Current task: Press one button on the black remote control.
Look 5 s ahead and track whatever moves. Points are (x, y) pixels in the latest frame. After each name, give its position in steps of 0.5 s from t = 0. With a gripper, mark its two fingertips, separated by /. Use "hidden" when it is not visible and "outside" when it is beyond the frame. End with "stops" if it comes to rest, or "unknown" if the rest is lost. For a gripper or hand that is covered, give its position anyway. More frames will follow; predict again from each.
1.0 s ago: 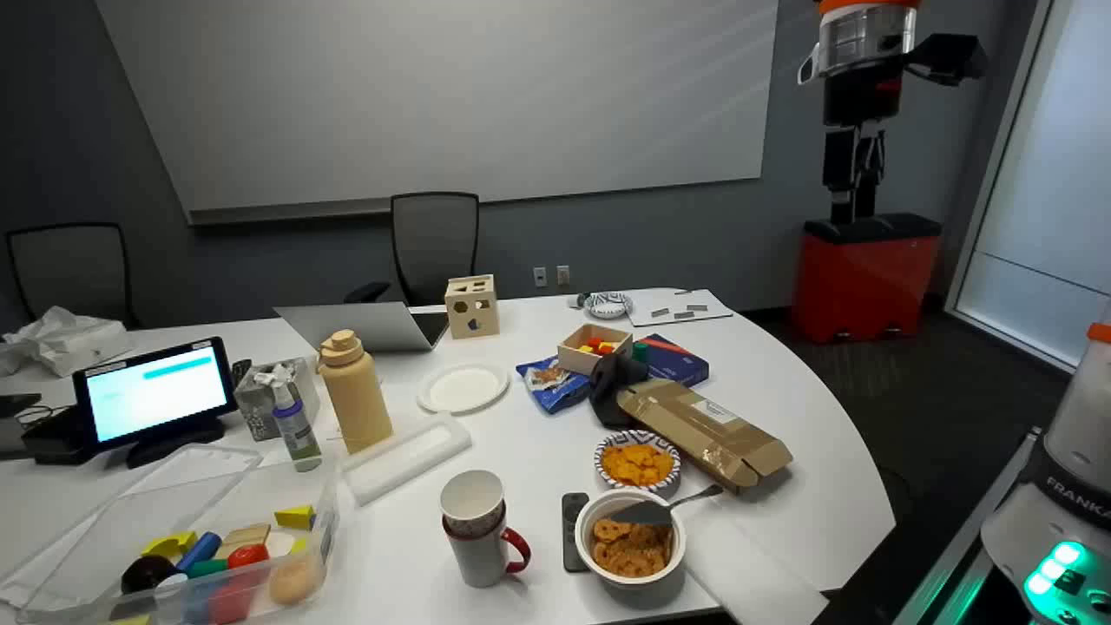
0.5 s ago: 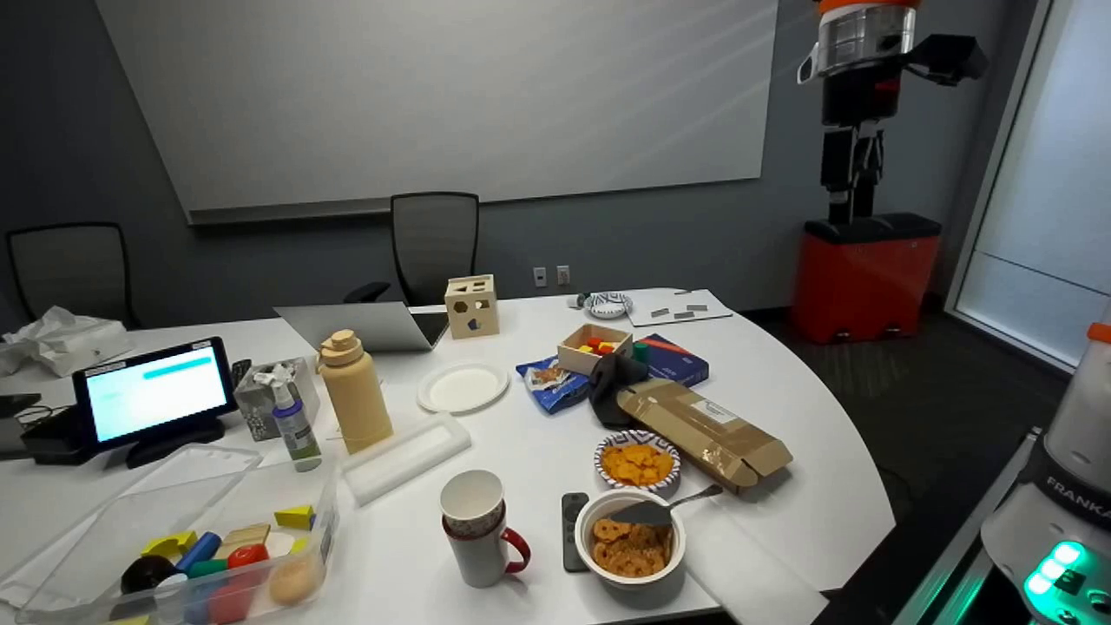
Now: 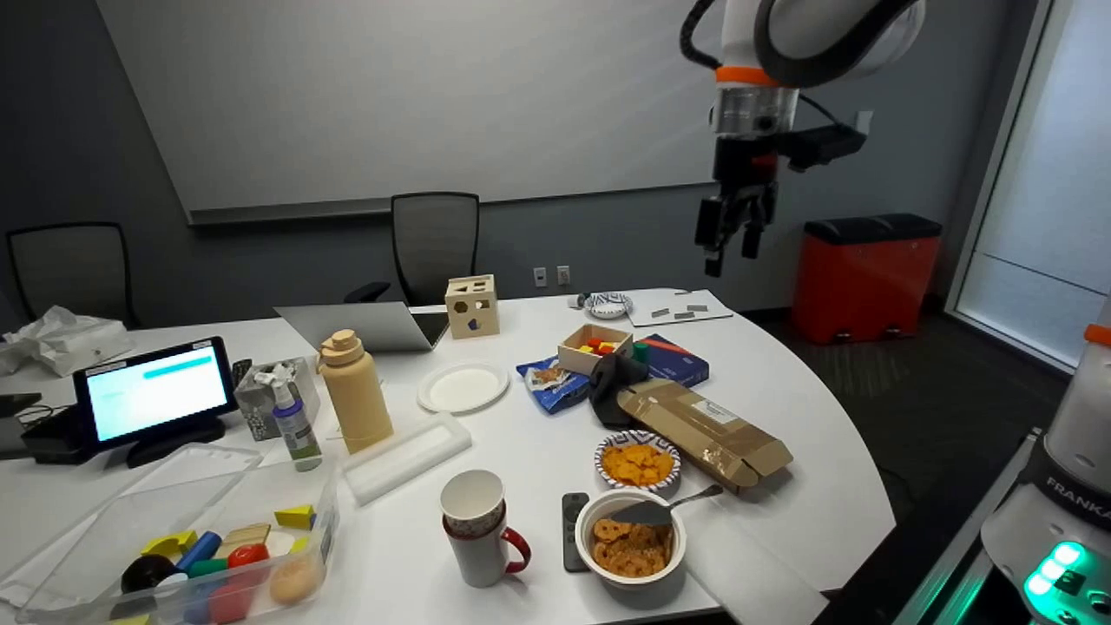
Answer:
gripper: (749, 257)/(716, 275) (664, 339)/(629, 360) (621, 390)/(594, 405) (595, 427)/(588, 431) (592, 456)/(591, 456) (595, 469)/(595, 469) (596, 480)/(596, 480) (582, 491)/(582, 491) (575, 498)/(575, 498) stops

